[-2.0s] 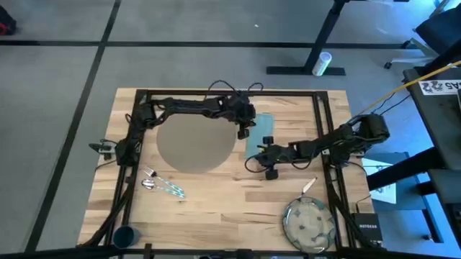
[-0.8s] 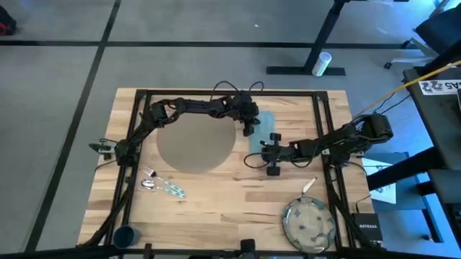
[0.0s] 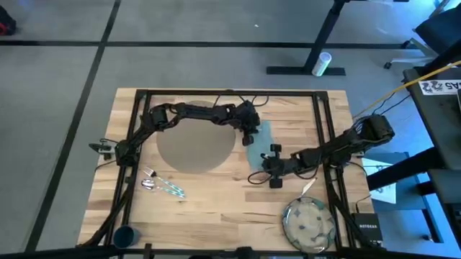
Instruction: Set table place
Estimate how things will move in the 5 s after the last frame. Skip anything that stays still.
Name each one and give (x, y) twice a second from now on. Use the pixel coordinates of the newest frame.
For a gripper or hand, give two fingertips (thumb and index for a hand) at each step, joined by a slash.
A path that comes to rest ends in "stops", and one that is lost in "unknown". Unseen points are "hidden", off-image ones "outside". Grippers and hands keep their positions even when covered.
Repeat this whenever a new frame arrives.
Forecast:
left gripper: (255, 132)/(255, 129) (254, 129)/(254, 126) (255, 129)/(255, 126) (255, 129)/(255, 127) (255, 129)/(255, 125) (256, 128)/(256, 125) (263, 134)/(264, 130) (271, 139)/(271, 135) (270, 144)/(270, 140) (264, 139)/(265, 135) (264, 139)/(265, 135)
right gripper: (261, 155)/(261, 171) (259, 156)/(259, 170) (256, 154)/(256, 166) (254, 155)/(254, 165) (253, 156)/(253, 167) (252, 156)/(253, 167) (261, 149)/(261, 162) (269, 142)/(269, 156) (276, 143)/(275, 158) (278, 148)/(278, 164) (278, 149)/(277, 165)

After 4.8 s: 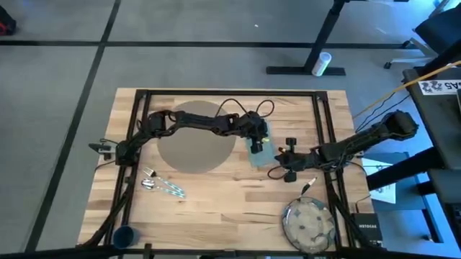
light blue folded napkin: (260, 142) (260, 142) (260, 142) (260, 142) (258, 143) (258, 143) (258, 143) (258, 143) (258, 143) (257, 145) (253, 153)
left gripper: (264, 140)/(265, 136) (264, 138)/(264, 133) (263, 135)/(263, 131) (264, 131)/(265, 127) (259, 143)/(260, 139) (252, 158)/(252, 153) (237, 166)/(238, 161) (220, 172)/(221, 168) (222, 162)/(223, 158) (224, 157)/(225, 152) (225, 166)/(227, 162)
right gripper: (279, 149)/(278, 165) (277, 150)/(276, 166) (275, 152)/(275, 168) (274, 153)/(274, 168) (273, 152)/(272, 168) (272, 152)/(271, 168) (272, 152)/(272, 168) (272, 153)/(273, 169) (267, 150)/(267, 164) (262, 147)/(262, 160) (260, 148)/(259, 159)

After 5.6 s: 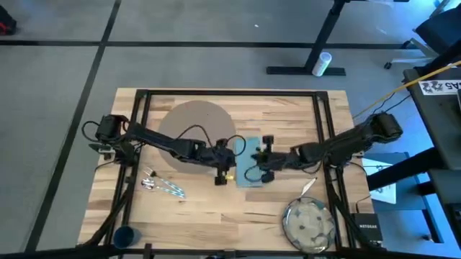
light blue folded napkin: (249, 162) (248, 164) (248, 166) (240, 177) (218, 192) (195, 204) (189, 204) stops
round grey placemat: (196, 137) (196, 137) (196, 137) (196, 137) (196, 137) (196, 137) (196, 137) (196, 137) (196, 137) (198, 137) (210, 141)
left gripper: (227, 178)/(228, 173) (231, 185)/(232, 180) (234, 191)/(236, 186) (227, 204)/(229, 199) (208, 220)/(210, 215) (183, 232)/(186, 228) (181, 230)/(185, 224) (188, 225)/(193, 216) (191, 220)/(195, 211) stops
right gripper: (256, 149)/(256, 158) (260, 134)/(258, 147) (264, 119)/(260, 137) (264, 118)/(261, 136) (264, 119)/(261, 137) (263, 120)/(261, 138) (255, 125)/(255, 142) (240, 134)/(243, 149) (233, 137)/(236, 150) (232, 142)/(233, 147) (243, 145)/(244, 149)

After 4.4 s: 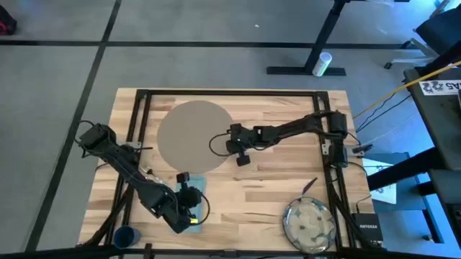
round grey placemat: (196, 137) (207, 139) (223, 147) (230, 161) stops
patterned plate: (309, 224) (309, 224) (309, 224) (309, 224) (309, 224) (309, 225) (309, 225) (310, 227) (305, 226) (288, 214) (253, 184)
right gripper: (230, 142)/(231, 147) (240, 143)/(241, 147) (254, 154)/(255, 158) (261, 170)/(263, 173) (282, 188)/(289, 196) (287, 194)/(291, 200) (292, 200)/(294, 203) (294, 202)/(296, 205) (293, 200)/(295, 203) (285, 188)/(287, 191) (260, 158)/(263, 160)
person's hand: outside outside outside outside (23, 36)/(24, 42) (109, 51)/(107, 57) (194, 65)/(190, 72) (287, 71)/(280, 76) (377, 78)/(368, 83) outside outside

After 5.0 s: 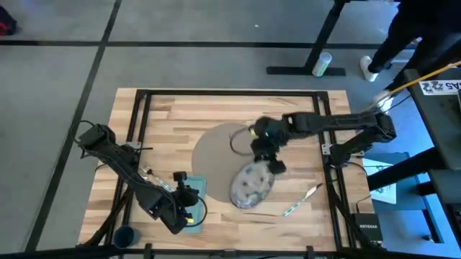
patterned plate: (253, 184) (227, 164) (226, 160) (227, 160) (228, 159) (228, 159) (227, 159) (227, 159) stops
left gripper: (188, 218)/(192, 209) (188, 219)/(192, 209) (188, 219)/(192, 209) (188, 219)/(192, 209) (188, 219)/(192, 209) (191, 195)/(195, 187) (195, 173)/(199, 167) (198, 164)/(200, 158) (198, 165)/(201, 159) (197, 160)/(200, 155) (194, 168)/(196, 162)
right gripper: (260, 158)/(263, 160) (238, 140)/(241, 142) (237, 137)/(240, 140) (238, 138)/(241, 140) (237, 135)/(243, 142) (243, 131)/(248, 142) (243, 141)/(247, 152) (241, 143)/(246, 154) (241, 144)/(246, 155) (246, 141)/(251, 153) (264, 175)/(272, 187)

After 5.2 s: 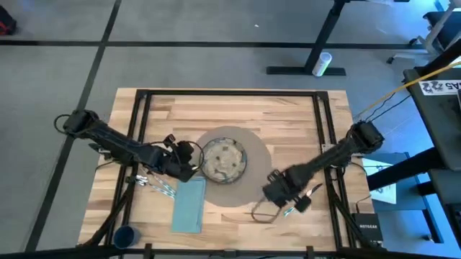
knife with teal patterned handle: (303, 200) (303, 200) (303, 200) (296, 192) (288, 182) (280, 171) (279, 171) (279, 171) (278, 171) (273, 167) (266, 163)
right gripper: (271, 189)/(281, 201) (277, 197)/(286, 206) (284, 205)/(290, 212) (281, 199)/(286, 205) (275, 190)/(279, 194) (269, 181)/(272, 184) (267, 178)/(274, 187) (268, 174)/(274, 184) (267, 172)/(272, 182) (264, 171)/(269, 180) (262, 169)/(266, 178)

